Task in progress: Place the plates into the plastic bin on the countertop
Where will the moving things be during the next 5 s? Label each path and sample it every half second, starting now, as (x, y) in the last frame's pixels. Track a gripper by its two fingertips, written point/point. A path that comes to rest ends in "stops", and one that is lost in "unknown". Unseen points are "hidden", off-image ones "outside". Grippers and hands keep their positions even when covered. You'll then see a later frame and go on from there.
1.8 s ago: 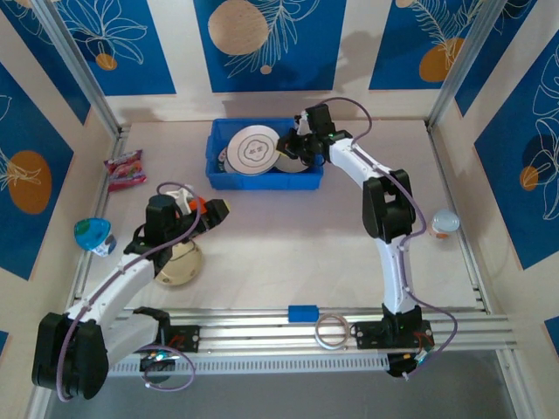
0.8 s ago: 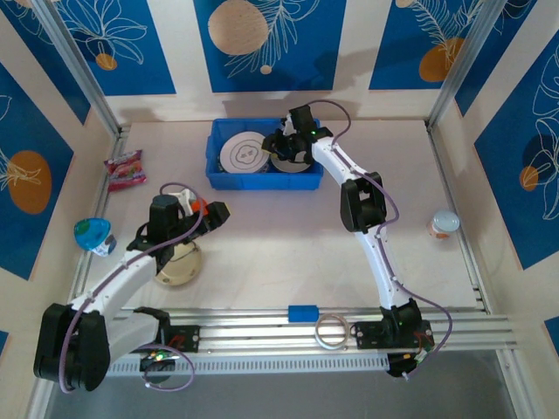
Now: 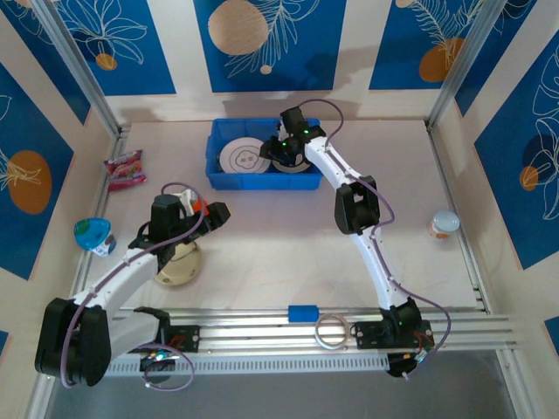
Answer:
robot's left gripper: (211, 221)/(229, 211) (211, 220)/(229, 210) (211, 216)/(229, 206) (211, 216)/(229, 206) (208, 216)/(228, 205) (191, 209)/(210, 196) (172, 222)/(185, 204) (172, 233)/(186, 214) (174, 237)/(188, 219) (176, 241)/(190, 222) (177, 243)/(191, 225)
robot's right gripper: (262, 157)/(271, 160) (260, 155)/(271, 159) (263, 157)/(275, 160) (258, 156)/(269, 160) (267, 133)/(277, 137) (247, 163)/(257, 164) (219, 213)/(226, 213) (202, 244)/(209, 243) (201, 249)/(209, 249) (200, 251)/(207, 250) (197, 253)/(203, 253)

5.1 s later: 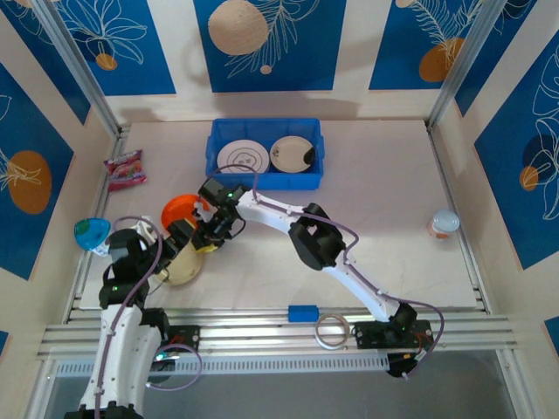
cream floral plate: (176, 261) (176, 261) (186, 265) (213, 244) (242, 209) (242, 203) (243, 194) (244, 184) (257, 166) (272, 148) (288, 149)
robot's left gripper: (177, 244)/(191, 225) (178, 246)/(192, 228) (176, 243)/(191, 226) (176, 225)/(191, 210) (196, 214)/(209, 202) (214, 204)/(221, 199) (220, 197)/(221, 197) (219, 184)/(219, 184) (236, 155)/(237, 155) (252, 146)/(252, 146) (271, 145)/(271, 145)
robot's right gripper: (196, 253)/(202, 252) (197, 254)/(200, 254) (204, 258)/(205, 258) (238, 238)/(239, 238) (267, 209)/(267, 209) (267, 206)/(267, 206) (267, 202)/(268, 202) (283, 177)/(296, 184) (317, 172)/(329, 181) (329, 171)/(341, 180) (331, 169)/(342, 179)

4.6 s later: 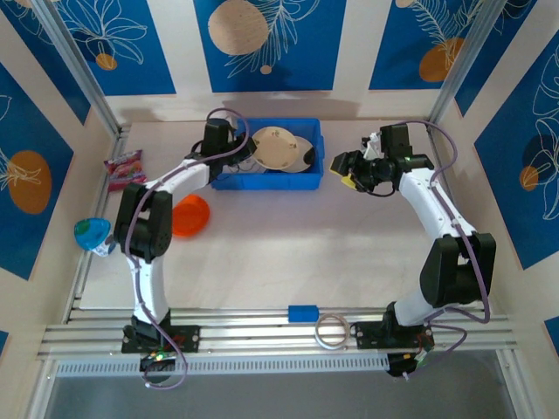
cream floral plate: (274, 148) (292, 149) stops
robot's left gripper: (255, 146)/(255, 146) (273, 147)/(274, 147) (275, 152)/(275, 151) (272, 150)/(279, 145) (267, 152)/(280, 144) (264, 153)/(284, 144) (259, 146)/(285, 140) (251, 127)/(280, 126) (239, 138)/(265, 137) (259, 153)/(271, 150) (265, 145)/(271, 142)
robot's right gripper: (331, 170)/(342, 179) (331, 169)/(342, 179) (331, 174)/(342, 184) (330, 174)/(340, 184) (328, 174)/(338, 184) (328, 175)/(340, 184) (331, 176)/(345, 183) (331, 165)/(347, 170) (316, 166)/(331, 169) (316, 167)/(329, 171) (314, 166)/(324, 170)

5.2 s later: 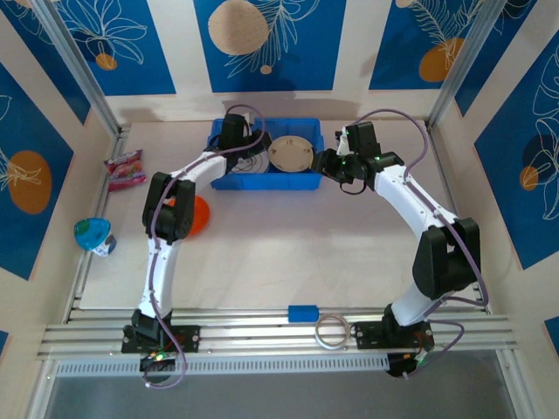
robot's left gripper: (267, 142)/(270, 140) (271, 146)/(272, 146) (273, 148)/(275, 147) (269, 133)/(269, 133) (222, 155)/(225, 154) (190, 220)/(202, 214) (186, 235)/(199, 226) (185, 237)/(198, 228) (183, 240)/(197, 231) (182, 241)/(195, 232) (181, 236)/(196, 227)
robot's right gripper: (315, 166)/(324, 170) (316, 167)/(325, 171) (317, 168)/(326, 172) (304, 164)/(312, 168) (247, 193)/(254, 195) (209, 206)/(219, 208) (205, 216)/(213, 218) (206, 223)/(214, 225) (201, 219)/(208, 222) (202, 219)/(202, 219) (213, 225)/(213, 225)

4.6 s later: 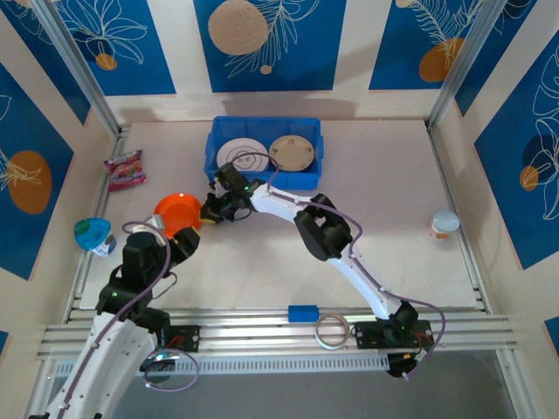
orange plate: (178, 216) (197, 225) (239, 193) (252, 189) (265, 186) (277, 178) (286, 142) (293, 144) (293, 145) (292, 147) (291, 151)
robot's left gripper: (181, 241)/(195, 231) (183, 230)/(198, 222) (209, 200)/(223, 194) (233, 195)/(246, 191) (240, 186)/(245, 184) (254, 175)/(254, 174) (263, 140)/(264, 140) (272, 143)/(272, 142) (273, 145)/(273, 145) (273, 148)/(274, 148) (270, 150)/(278, 146)
robot's right gripper: (202, 220)/(203, 220) (219, 227)/(220, 227) (269, 198)/(269, 199) (293, 189)/(293, 189) (291, 193)/(291, 193) (297, 189)/(301, 191) (331, 161)/(339, 169) (336, 163)/(344, 172) (339, 165)/(346, 174) (337, 165)/(345, 174) (334, 166)/(341, 175)

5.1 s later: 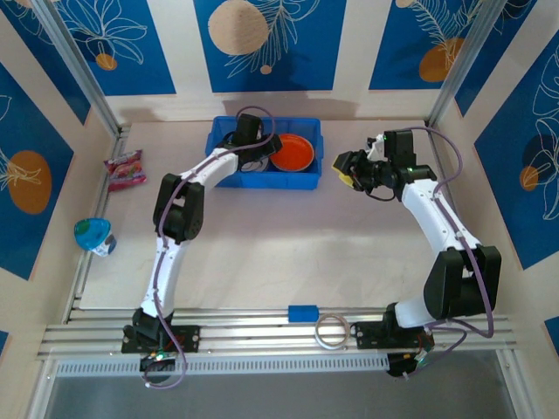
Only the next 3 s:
robot's left gripper: (268, 151)/(279, 146) (261, 146)/(281, 138) (248, 120)/(275, 113) (224, 127)/(256, 125) (181, 174)/(216, 175) (149, 219)/(182, 217) (157, 206)/(188, 205)
robot's right gripper: (333, 166)/(340, 175) (327, 169)/(335, 177) (325, 164)/(333, 171) (295, 161)/(311, 163) (281, 179)/(310, 173) (305, 189)/(335, 183) (367, 179)/(399, 183)

